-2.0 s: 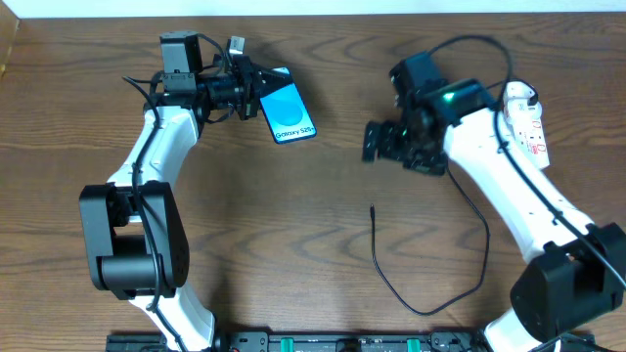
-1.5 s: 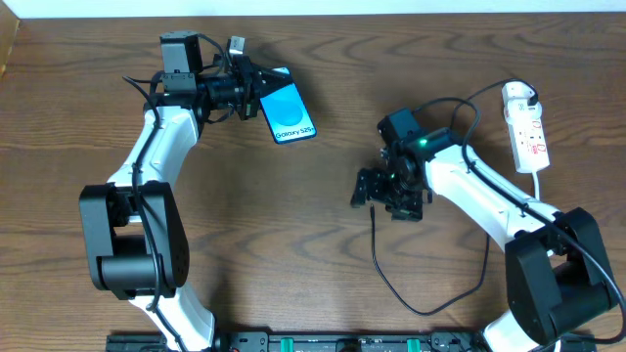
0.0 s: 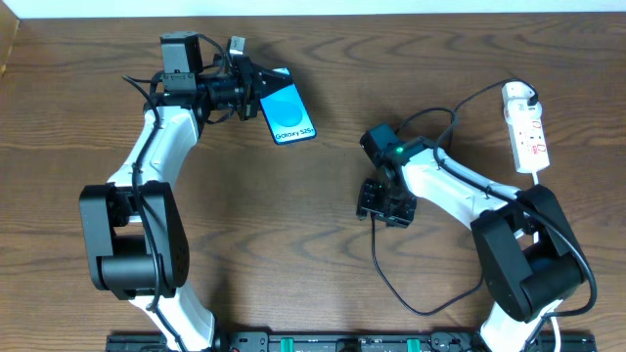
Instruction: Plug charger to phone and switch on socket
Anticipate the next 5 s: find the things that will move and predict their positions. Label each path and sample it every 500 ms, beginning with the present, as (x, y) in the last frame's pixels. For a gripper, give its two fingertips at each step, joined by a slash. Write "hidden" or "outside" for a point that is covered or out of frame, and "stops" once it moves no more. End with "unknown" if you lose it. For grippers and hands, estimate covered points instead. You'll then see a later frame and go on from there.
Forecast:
Galaxy phone with blue screen: (286, 107) (286, 107) (286, 107) (286, 107) (286, 107) (283, 93) (283, 74) (284, 55) (308, 57) (317, 64) (318, 66)
black charging cable: (452, 203) (452, 203) (452, 203) (450, 203) (431, 184) (426, 171) stops
robot's left gripper: (290, 81)/(290, 80) (290, 81)/(290, 80) (290, 81)/(290, 80) (290, 82)/(290, 80) (290, 82)/(291, 80) (291, 67)/(292, 66) (290, 44)/(290, 43) (284, 18)/(284, 17) (313, 20)/(313, 20) (322, 27)/(323, 27) (325, 30)/(325, 29)
robot's right gripper: (362, 216)/(386, 223) (367, 221)/(373, 224) (365, 220)/(373, 223) (371, 219)/(371, 219) (339, 175)/(339, 175) (341, 121)/(341, 121) (335, 139)/(335, 139) (332, 135)/(332, 135) (329, 133)/(329, 133) stops

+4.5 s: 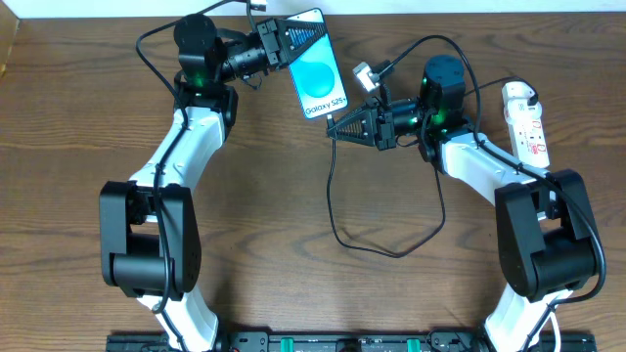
Galaxy phone with blue screen: (317, 64) (318, 66) (318, 64) (317, 66) (316, 69) (316, 71) (316, 71) (317, 72) (319, 72) (312, 78) (307, 80)
robot's left gripper: (322, 27)/(323, 27) (325, 30)/(325, 29) (324, 28)/(324, 27) (325, 31)/(325, 31) (326, 33)/(326, 33) (326, 36)/(327, 35) (327, 37)/(328, 36) (329, 38)/(330, 38) (331, 39)/(331, 39) (331, 47)/(331, 47) (317, 46)/(317, 46)
robot's right gripper: (329, 133)/(329, 133) (326, 135)/(326, 135) (326, 135)/(326, 135) (326, 135)/(326, 135) (326, 137)/(326, 137) (327, 137)/(327, 137) (326, 137)/(326, 137) (325, 137)/(325, 137) (330, 133)/(330, 133) (337, 133)/(331, 118) (364, 92)/(370, 95)

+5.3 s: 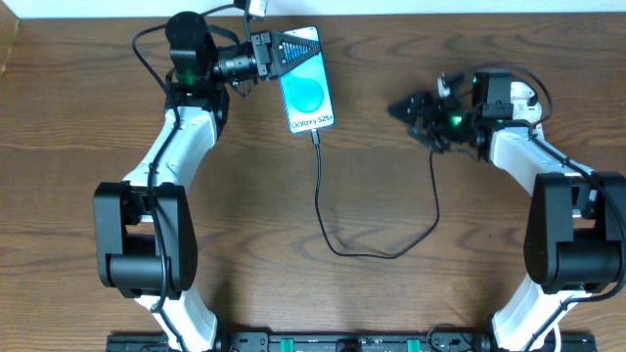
Galaxy phone with blue screen: (304, 80) (308, 113) (325, 141) (336, 155) (337, 158) (336, 158) (332, 157) (329, 156) (330, 155) (333, 155) (335, 156)
black charging cable: (415, 173) (417, 184) (426, 195) (433, 200) stops
robot's left gripper: (317, 45)/(317, 45) (315, 80)/(316, 79) (336, 119)/(336, 119) (343, 137)/(344, 136) (343, 140)/(344, 139) (341, 141)/(355, 130) (335, 140)/(359, 123) (332, 139)/(357, 121) (331, 139)/(358, 122) (329, 139)/(359, 123) (325, 139)/(356, 124)
robot's right gripper: (390, 108)/(408, 129) (461, 83)/(500, 108) (478, 79)/(520, 105) stops

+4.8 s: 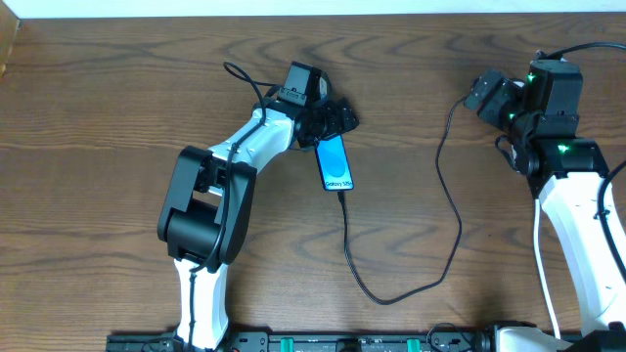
Galaxy phone with blue screen: (333, 155) (339, 156) (344, 158) stops
robot's left gripper: (325, 139)/(355, 123) (325, 140)/(358, 126) (325, 140)/(357, 126) (287, 144)/(326, 138) (260, 134)/(306, 128) (227, 138)/(278, 129) (220, 142)/(273, 133) stops
robot's right gripper: (476, 81)/(519, 106) (476, 81)/(519, 107) (476, 81)/(519, 107) (476, 81)/(519, 107) (476, 83)/(518, 108) (476, 84)/(518, 110) (476, 84)/(518, 109) (496, 90)/(544, 109) (561, 56)/(615, 77) (572, 57)/(616, 77) (530, 104)/(564, 116)

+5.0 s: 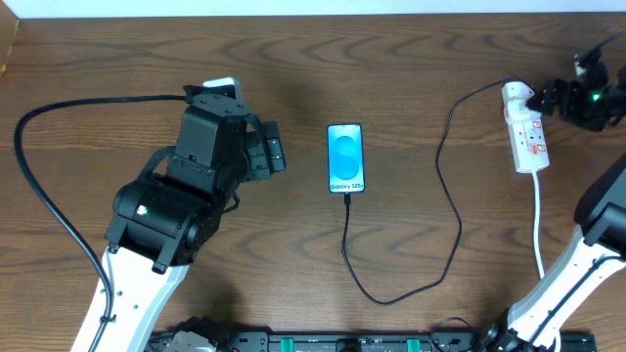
robot's right gripper: (530, 104)/(564, 116) (520, 111)/(550, 121) (511, 105)/(539, 115) (512, 106)/(539, 118) (509, 109)/(537, 121) (504, 108)/(532, 120) (505, 108)/(534, 119) (505, 113)/(537, 123) (503, 114)/(533, 125) (502, 121)/(529, 133) (530, 94)/(575, 114)

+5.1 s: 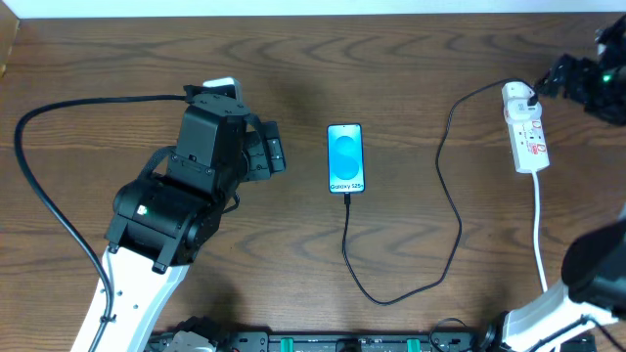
robot's left gripper: (221, 142)/(273, 133) (221, 142)/(273, 133) (221, 142)/(273, 133) (220, 157)/(271, 148) (216, 181)/(262, 172) (165, 177)/(203, 160) (151, 204)/(186, 184) (155, 210)/(196, 194) (163, 206)/(207, 195) stops

